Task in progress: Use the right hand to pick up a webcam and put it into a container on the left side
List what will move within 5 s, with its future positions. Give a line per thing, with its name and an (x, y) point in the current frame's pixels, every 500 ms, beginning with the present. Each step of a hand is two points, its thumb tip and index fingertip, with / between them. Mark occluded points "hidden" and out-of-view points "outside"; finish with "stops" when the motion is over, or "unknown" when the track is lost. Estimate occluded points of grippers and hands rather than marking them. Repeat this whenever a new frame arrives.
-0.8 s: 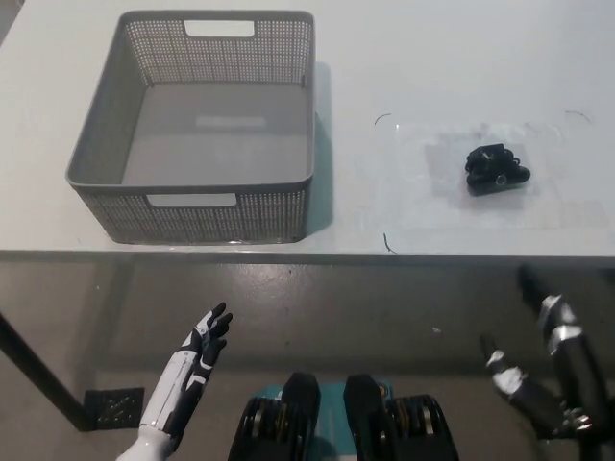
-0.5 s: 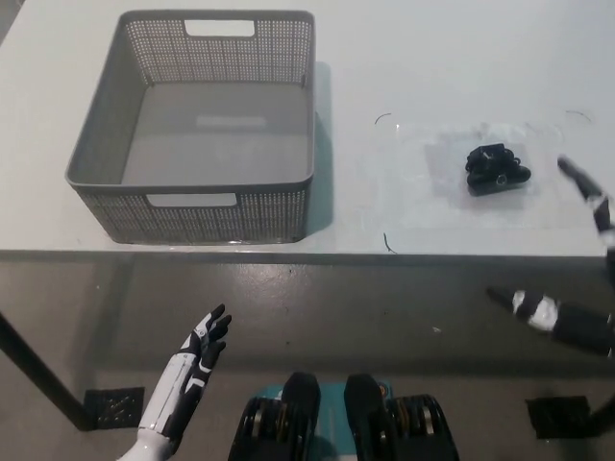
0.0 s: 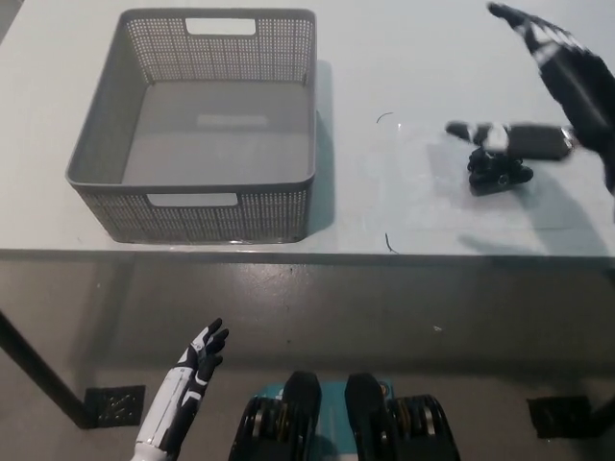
left robot hand: (220, 358)/(220, 320) (216, 359)/(216, 321) (211, 355)/(211, 317) (214, 351)/(210, 311) (221, 344)/(213, 301) (224, 338)/(215, 294) (228, 330)/(218, 285) (236, 318)/(225, 272) (239, 312)/(227, 267) (239, 308)/(229, 264) (238, 300)/(229, 257)
right robot hand: (448, 128)/(489, 7) (455, 133)/(484, 60) (478, 128)/(501, 80) (486, 125)/(510, 80) (470, 124)/(492, 77) (469, 141)/(488, 98) (470, 158)/(485, 118) (471, 169)/(485, 130) (469, 187)/(482, 148) (465, 186)/(473, 148) (472, 179)/(485, 134)

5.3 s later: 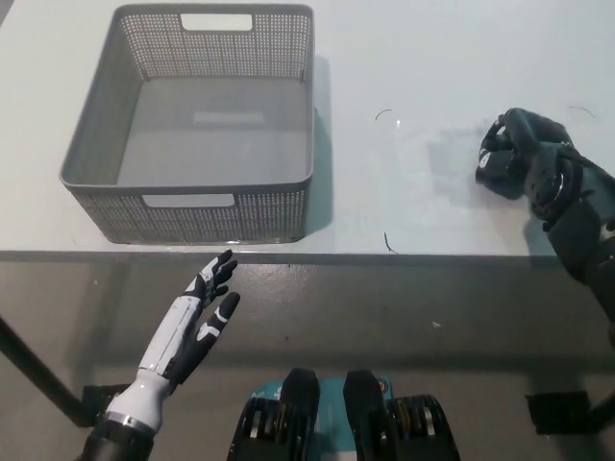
black webcam: (506, 158) (514, 42) hidden (245, 2) (217, 69) (236, 144) (251, 176) (280, 177) stops
left robot hand: (236, 294)/(230, 252) (233, 292)/(228, 249) (236, 300)/(228, 255) (242, 307)/(232, 261) (254, 310)/(240, 260) (261, 303)/(247, 251) (271, 303)/(256, 248) (270, 304)/(259, 251) (246, 314)/(253, 272) (231, 346)/(239, 311) (217, 374)/(222, 337)
right robot hand: (478, 174)/(495, 125) (480, 60)/(501, 3) outside (210, 4)/(219, 0) (184, 91)/(187, 36) (200, 149)/(209, 94) (187, 121)/(220, 53) outside outside (431, 318)/(477, 230) (452, 399)/(449, 373)

